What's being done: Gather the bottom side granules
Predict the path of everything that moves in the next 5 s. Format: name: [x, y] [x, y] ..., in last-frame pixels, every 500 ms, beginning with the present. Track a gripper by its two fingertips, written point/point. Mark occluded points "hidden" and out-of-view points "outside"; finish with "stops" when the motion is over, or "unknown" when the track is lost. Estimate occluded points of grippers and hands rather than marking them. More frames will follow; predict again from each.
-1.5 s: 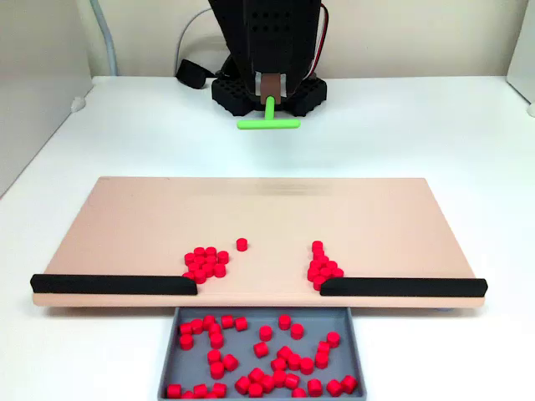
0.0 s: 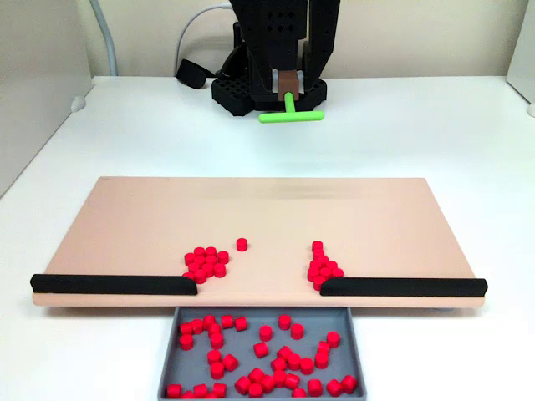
green T-shaped pusher: [290, 100] [292, 100] [291, 100] [287, 100] [270, 132] [258, 172] [251, 197] [251, 206] [251, 209] [253, 215] [255, 227]
red cylindrical granule: [242, 245] [242, 245] [242, 245] [242, 245] [242, 245] [242, 245] [242, 245] [242, 245] [242, 245] [242, 246] [242, 260]
gripper: [277, 89]/[289, 89] [282, 89]/[294, 89] [280, 89]/[293, 89] [276, 89]/[288, 89] [264, 121]/[275, 121] [249, 154]/[260, 154] [244, 183]/[255, 183] [243, 195]/[255, 195] [244, 203]/[255, 203] [245, 211]/[256, 211] [247, 222]/[259, 223]

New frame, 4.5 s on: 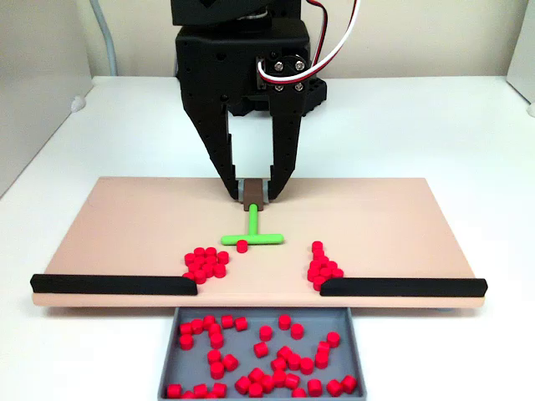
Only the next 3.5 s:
green T-shaped pusher: [253, 215] [255, 227] [259, 202] [264, 169] [268, 136] [261, 114] [262, 114] [262, 106]
red cylindrical granule: [242, 246] [242, 260] [242, 264] stops
gripper: [245, 211]/[256, 211] [247, 222]/[259, 223] [250, 228]/[261, 228] [274, 206]/[286, 207] [259, 124]/[271, 125] [250, 103]/[263, 103] [250, 104]/[261, 104] [249, 97]/[261, 97]

